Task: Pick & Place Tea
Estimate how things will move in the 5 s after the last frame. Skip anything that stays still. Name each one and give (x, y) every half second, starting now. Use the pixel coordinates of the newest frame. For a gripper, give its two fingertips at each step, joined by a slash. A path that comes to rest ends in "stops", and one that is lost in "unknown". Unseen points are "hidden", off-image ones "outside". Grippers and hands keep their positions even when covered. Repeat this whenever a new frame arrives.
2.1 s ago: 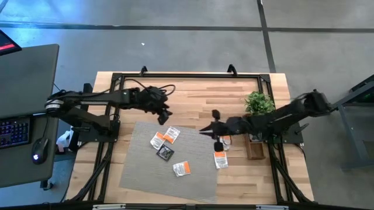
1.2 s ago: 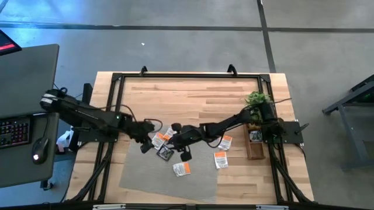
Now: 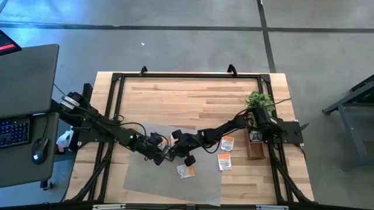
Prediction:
black tea packet: (169, 153) (170, 153) (171, 152) (171, 152) (174, 149) (178, 124) (175, 113) (186, 112) (190, 111) stops
white and orange tea packet: (162, 144) (162, 144) (163, 144) (166, 144) (169, 147) stops
robot's left gripper: (161, 151)/(165, 155) (161, 149)/(165, 153) (164, 151)/(169, 155) (167, 153)/(170, 156) (171, 150)/(171, 151) (176, 126)/(176, 126) (173, 115)/(173, 115) (187, 115)/(187, 115) (190, 112)/(190, 113) (189, 110)/(189, 110) (192, 109)/(192, 109)
robot's right gripper: (172, 155)/(170, 151) (178, 159)/(176, 156) (177, 157)/(176, 155) (177, 156)/(175, 153) (182, 143)/(182, 140) (193, 127)/(194, 124) (201, 101)/(203, 97) (201, 109)/(201, 106) (197, 111)/(197, 108) stops

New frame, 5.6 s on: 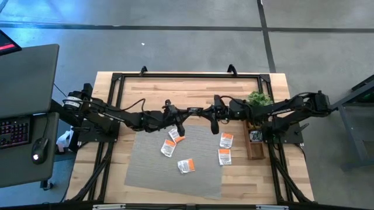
black tea packet: (195, 111) hidden hidden hidden hidden (256, 137) hidden (256, 136) stops
white and orange tea packet: (226, 141) (226, 141) (226, 141) (226, 141) (226, 141) (226, 141) (226, 141) hidden hidden hidden (205, 136)
robot's left gripper: (191, 111)/(192, 112) (187, 112)/(190, 116) (186, 111)/(190, 115) (185, 111)/(189, 115) (185, 111)/(188, 116) (185, 111)/(189, 116) (186, 112)/(189, 117) (186, 112)/(189, 116) (186, 112)/(189, 116) (186, 112)/(189, 117) (192, 126)/(194, 130)
robot's right gripper: (197, 114)/(197, 114) (214, 122)/(214, 122) (259, 134)/(259, 134) (256, 136)/(256, 136) (258, 137)/(260, 136) (245, 132)/(247, 131) (224, 150)/(224, 147) (224, 146)/(225, 143) (223, 145)/(224, 142) (223, 143)/(223, 143) (203, 140)/(202, 140)

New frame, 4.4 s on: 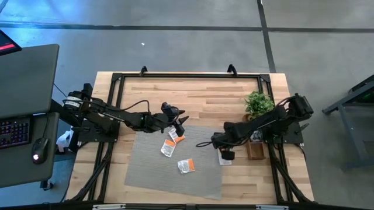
white and orange tea packet: hidden (206, 138) (202, 131) (201, 129) (199, 127) (199, 126) (199, 125) (198, 120) (198, 117) (198, 115) (199, 112)
robot's left gripper: (186, 112)/(189, 116) (192, 124)/(194, 127) (190, 126)/(192, 129) (194, 124)/(196, 128) (194, 123)/(196, 127) (193, 123)/(196, 126) (194, 123)/(194, 123) (193, 114)/(193, 114) (189, 104)/(189, 104) (181, 105)/(181, 105) (192, 111)/(192, 111)
robot's right gripper: (224, 144)/(224, 143) (206, 142)/(206, 142) (201, 137)/(201, 137) (200, 132)/(200, 132) (199, 131)/(199, 131) (198, 131)/(198, 130) (198, 129)/(198, 129) (202, 130)/(202, 126) (226, 117)/(228, 115) (226, 117)/(227, 116) (210, 115)/(211, 113)

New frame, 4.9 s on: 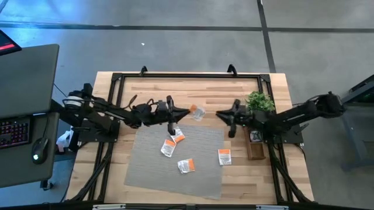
white and orange tea packet: (198, 113) (201, 111) (200, 106) (199, 103) (199, 103) (201, 107) (225, 124) hidden hidden hidden hidden
robot's left gripper: (190, 111)/(190, 111) (194, 109)/(194, 109) (193, 104)/(193, 104) (192, 102)/(192, 102) (192, 102)/(192, 102) (194, 106)/(194, 107) (191, 106)/(194, 113) stops
robot's right gripper: (216, 114)/(216, 113) (203, 114)/(203, 107) (204, 111)/(204, 106) (204, 108)/(205, 103) (204, 107)/(204, 107) (204, 110)/(204, 110) (219, 132)/(219, 132) (262, 155)/(262, 155) (265, 149)/(265, 149) (266, 145)/(266, 145) (260, 145)/(263, 143)

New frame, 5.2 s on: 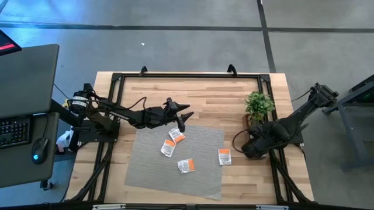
white and orange tea packet: (176, 135) (176, 135) (176, 135) (176, 135) (176, 134) (176, 134) (182, 138) (188, 141) (192, 140) (208, 143) (225, 145)
robot's left gripper: (190, 106)/(194, 113) (193, 113)/(195, 120) (169, 110)/(173, 115) (166, 131)/(170, 134) (171, 132)/(174, 135) (174, 132)/(174, 133) (181, 135)/(181, 135) (188, 137)/(188, 137) (187, 137)/(187, 137) (187, 133)/(187, 136) (184, 127)/(186, 133)
robot's right gripper: (251, 145)/(253, 143) (217, 157)/(218, 152) (193, 139)/(194, 134) (183, 141)/(183, 136) (182, 141)/(182, 137) (182, 141)/(183, 136) (183, 136)/(183, 131) (189, 138)/(189, 133) (190, 138)/(190, 138) (193, 138)/(193, 137) (218, 137)/(218, 137)

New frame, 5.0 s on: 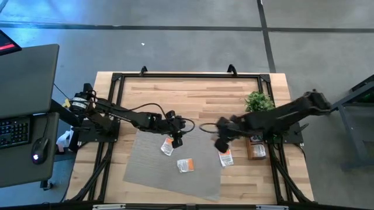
white and orange tea packet: (225, 145) hidden hidden hidden hidden hidden hidden hidden (257, 151) stops
white and orange tea packet: (226, 157) (226, 157) (226, 157) (226, 157) (226, 157) (226, 157) (223, 157) (215, 152) (203, 142) (199, 137) (198, 134)
robot's left gripper: (184, 127)/(186, 133) (184, 127)/(186, 133) (184, 126)/(186, 132) (185, 126)/(186, 132) (185, 126)/(186, 132) (185, 127)/(186, 133) (186, 126)/(188, 132) (188, 126)/(191, 132) (190, 132)/(192, 136) stops
robot's right gripper: (218, 137)/(218, 137) (262, 145)/(262, 145) (258, 145)/(259, 145) (257, 154)/(260, 151) (227, 152)/(228, 148) (225, 168)/(224, 162) (226, 164)/(225, 159) (221, 158)/(221, 157) (206, 147)/(206, 146) (201, 140)/(201, 140) (201, 141)/(201, 141)

